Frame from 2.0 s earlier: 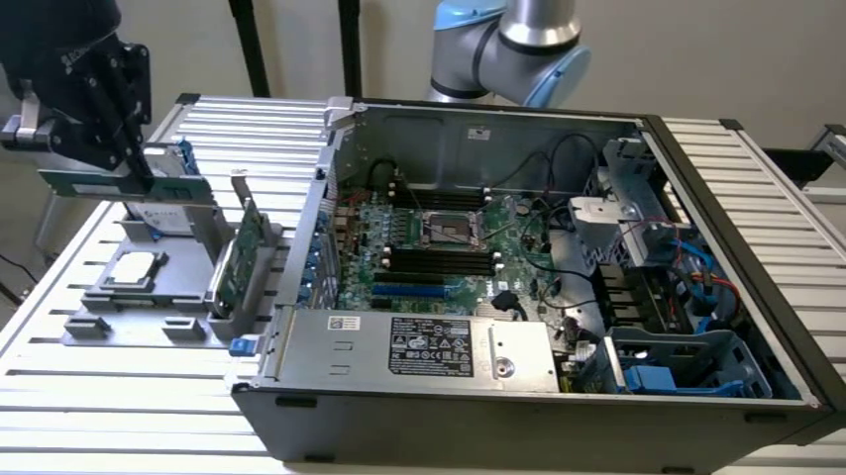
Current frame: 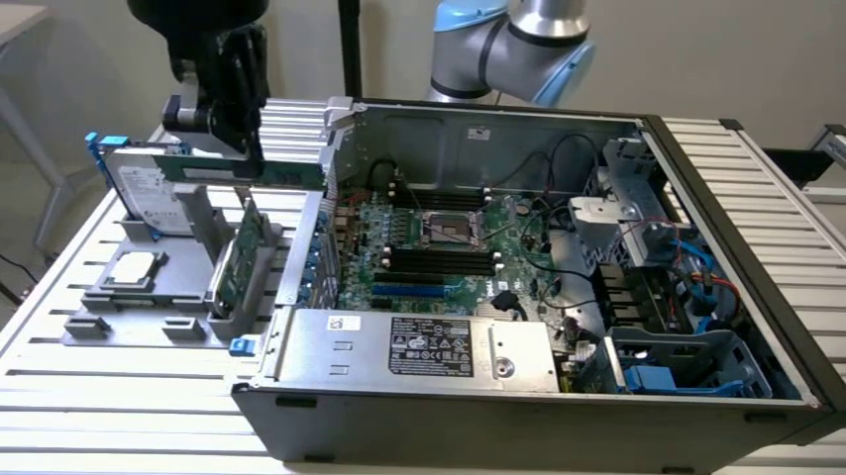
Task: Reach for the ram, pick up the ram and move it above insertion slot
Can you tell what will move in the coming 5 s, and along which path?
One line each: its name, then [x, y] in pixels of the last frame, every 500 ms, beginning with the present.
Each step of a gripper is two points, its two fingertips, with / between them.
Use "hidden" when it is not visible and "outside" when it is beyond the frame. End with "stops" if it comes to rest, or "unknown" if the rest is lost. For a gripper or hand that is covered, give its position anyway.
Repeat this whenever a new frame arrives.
green RAM module: [239, 173] [268, 171] [297, 170] [326, 168] [356, 166] [383, 165] [404, 162] [416, 159] [428, 156] [440, 153] [449, 150]
gripper: [264, 171]/[263, 174] [293, 171]/[292, 174] [321, 169]/[321, 172] [350, 168]/[349, 171] [378, 167]/[377, 170] [404, 166]/[404, 168] [428, 162]/[428, 165] [445, 156]/[445, 158] [458, 151]/[459, 154] [467, 151]/[467, 154] [468, 151]/[469, 154]

